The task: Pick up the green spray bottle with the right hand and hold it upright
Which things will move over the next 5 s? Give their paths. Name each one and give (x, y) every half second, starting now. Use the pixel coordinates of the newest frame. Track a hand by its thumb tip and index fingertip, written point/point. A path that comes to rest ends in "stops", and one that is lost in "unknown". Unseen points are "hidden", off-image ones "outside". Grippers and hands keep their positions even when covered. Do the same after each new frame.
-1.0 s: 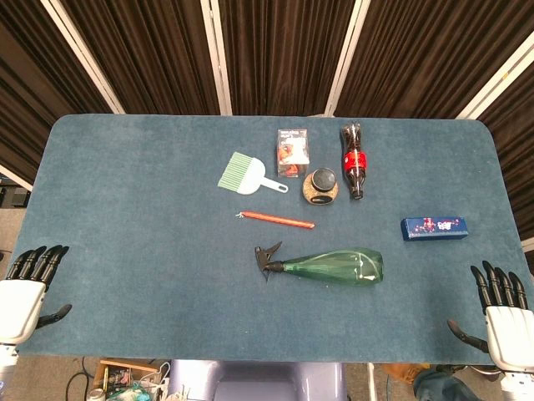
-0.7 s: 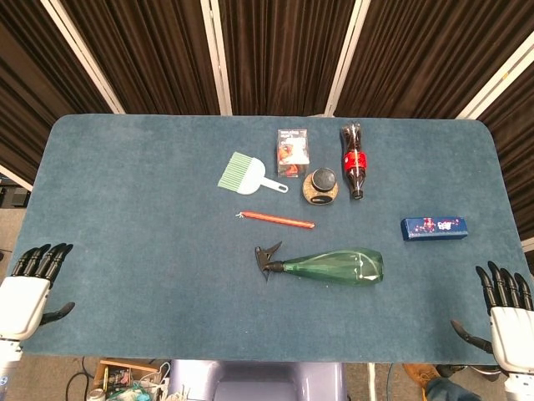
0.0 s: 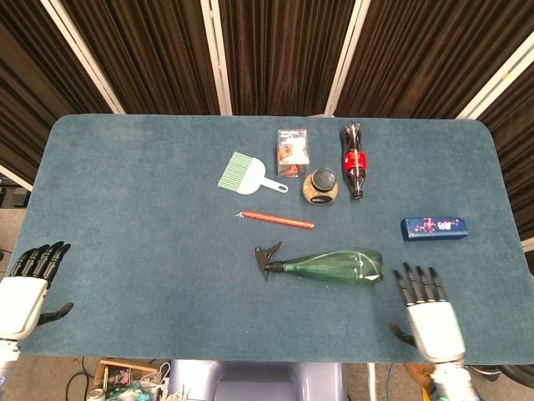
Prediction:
green spray bottle: (324, 266) (324, 266) (324, 266) (323, 265) (316, 260) (308, 248) (326, 236) (343, 239) (340, 254) stops
left robot hand: (73, 304)/(69, 245) (63, 303)/(57, 243) (58, 301)/(49, 241) (55, 298)/(45, 237) (54, 299)/(44, 239) (53, 303)/(42, 242) (57, 305)/(47, 244) (57, 305)/(49, 244) (56, 306)/(47, 245) stops
right robot hand: (391, 325)/(395, 271) (338, 320)/(326, 273) (305, 280)/(295, 251) (297, 268)/(293, 235) (290, 266)/(285, 230) (288, 265)/(286, 225) (312, 253)/(326, 210) (334, 244)/(364, 198) (331, 260)/(360, 217) (328, 262)/(357, 220) (328, 265)/(360, 218)

